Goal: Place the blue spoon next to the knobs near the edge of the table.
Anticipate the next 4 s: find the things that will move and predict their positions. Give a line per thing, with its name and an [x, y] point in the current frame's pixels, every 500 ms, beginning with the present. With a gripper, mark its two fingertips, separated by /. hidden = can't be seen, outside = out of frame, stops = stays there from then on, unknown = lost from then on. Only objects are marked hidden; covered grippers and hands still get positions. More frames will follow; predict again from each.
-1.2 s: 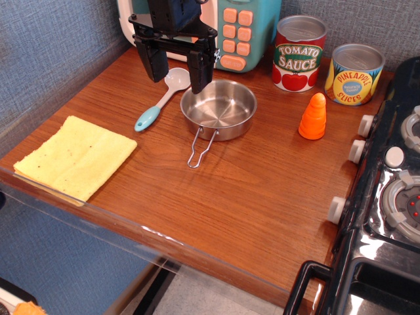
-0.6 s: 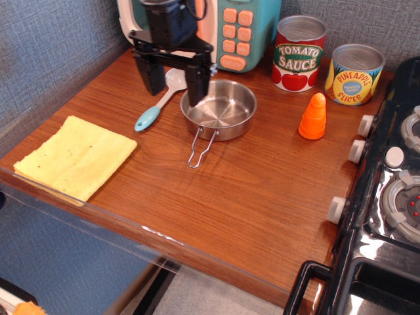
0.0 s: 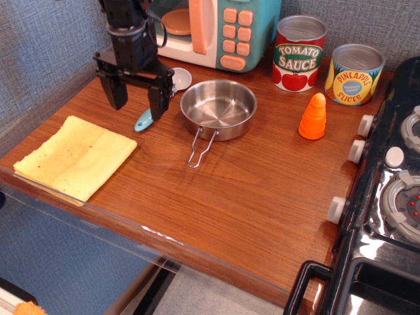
blue-handled white spoon: [163, 99] [163, 99] [163, 99] [167, 101] [196, 118] [226, 135] [256, 152] [260, 181] [263, 198]
black robot gripper: [119, 108]/[156, 119] [119, 124]/[156, 134] [127, 125]/[156, 133] [139, 131]/[155, 136] [163, 151]/[181, 157] [188, 171]/[207, 179] [212, 190]/[233, 200] [217, 210]/[243, 224] [218, 202]/[257, 221]

